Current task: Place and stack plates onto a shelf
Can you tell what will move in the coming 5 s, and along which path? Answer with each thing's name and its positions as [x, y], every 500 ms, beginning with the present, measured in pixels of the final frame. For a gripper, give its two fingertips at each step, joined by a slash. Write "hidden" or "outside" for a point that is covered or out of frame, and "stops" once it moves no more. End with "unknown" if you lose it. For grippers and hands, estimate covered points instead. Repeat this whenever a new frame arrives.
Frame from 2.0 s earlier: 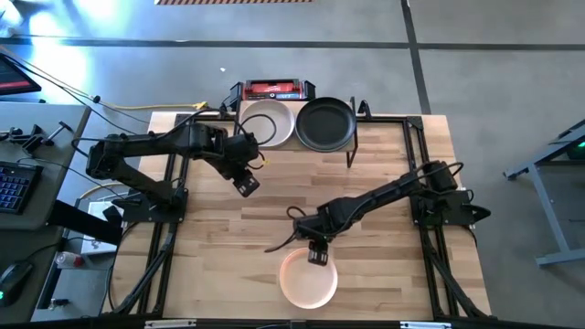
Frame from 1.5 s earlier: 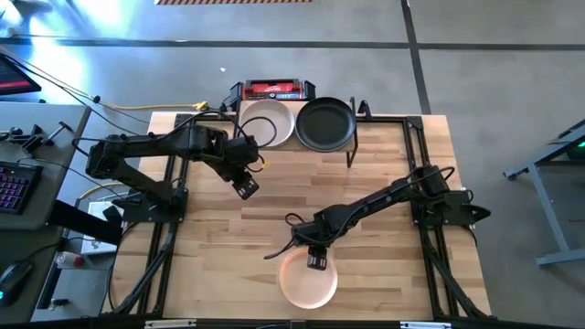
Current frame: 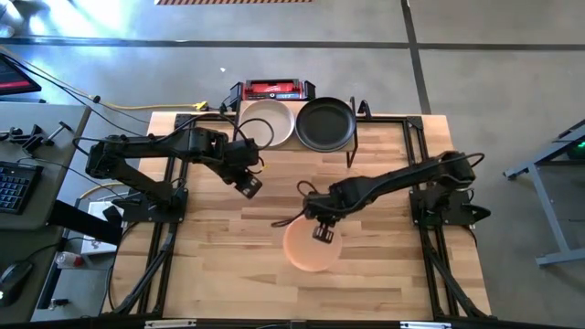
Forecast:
pink plate: [313, 242] [309, 217] [306, 186] [302, 180] [299, 179] [298, 179] [297, 180] [293, 169] [279, 139] [262, 101] [264, 106]
robot's left gripper: [245, 182]/[249, 186] [259, 174]/[264, 177] [268, 168]/[273, 171] [269, 162]/[274, 165] [272, 165]/[277, 168] [275, 167]/[275, 167] [275, 166]/[275, 166] [273, 163]/[273, 163] [252, 130]/[253, 130] [236, 102]/[236, 102] [239, 108]/[239, 108]
robot's right gripper: [321, 219]/[321, 219] [323, 194]/[323, 194] [325, 168]/[325, 168] [320, 160]/[320, 160] [318, 159]/[318, 159] [318, 161]/[318, 161] [318, 163]/[318, 163] [314, 164]/[319, 158] [318, 143]/[324, 138] stops

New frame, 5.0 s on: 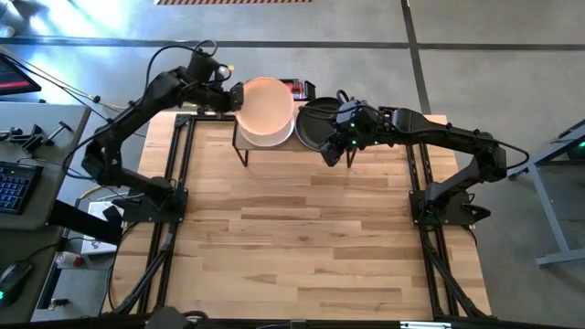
pink plate: [264, 106] [264, 111] [265, 116] [265, 121] stops
robot's left gripper: [239, 108]/[239, 108] [239, 114]/[239, 114] [242, 115]/[242, 115] [240, 117]/[244, 116] [240, 118]/[244, 117] [236, 119]/[240, 119] [236, 123]/[240, 123] stops

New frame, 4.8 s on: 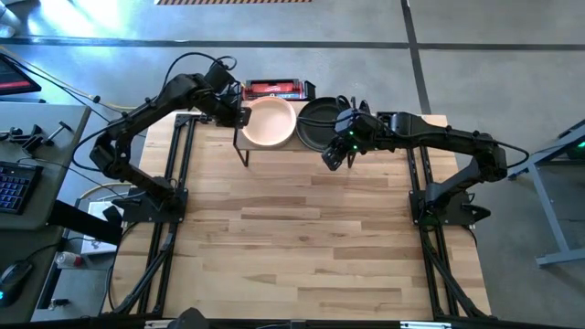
robot's left gripper: [239, 128]/[241, 128] [253, 117]/[255, 117] [264, 114]/[266, 114] [265, 122]/[267, 122] [261, 126]/[263, 126] [259, 116]/[260, 116] [243, 113]/[244, 113] [220, 139]/[220, 140] [217, 157]/[217, 157] [222, 165]/[222, 166] [227, 172]/[227, 173]
robot's right gripper: [325, 148]/[331, 142] [323, 149]/[329, 142] [319, 154]/[326, 148] [319, 156]/[325, 150] [319, 156]/[325, 150] [319, 156]/[325, 149] [324, 155]/[330, 147] [337, 168]/[341, 159] [346, 177]/[348, 169] [346, 180]/[347, 172] [349, 185]/[350, 177]

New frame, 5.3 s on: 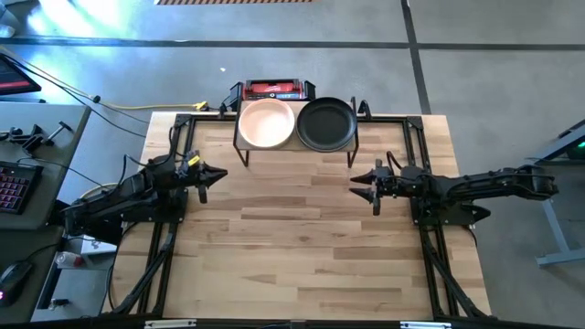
robot's left gripper: [227, 172]/[228, 173] [227, 171]/[227, 172] [227, 171]/[227, 172] [227, 170]/[227, 171] [227, 170]/[227, 171] [227, 171]/[227, 172] [229, 185]/[229, 186] stops
robot's right gripper: [349, 188]/[350, 180] [350, 190]/[351, 183] [350, 191]/[351, 183] [350, 192]/[351, 184] [350, 192]/[351, 184] [351, 190]/[352, 182] [361, 184]/[361, 176] [373, 178]/[372, 170] stops

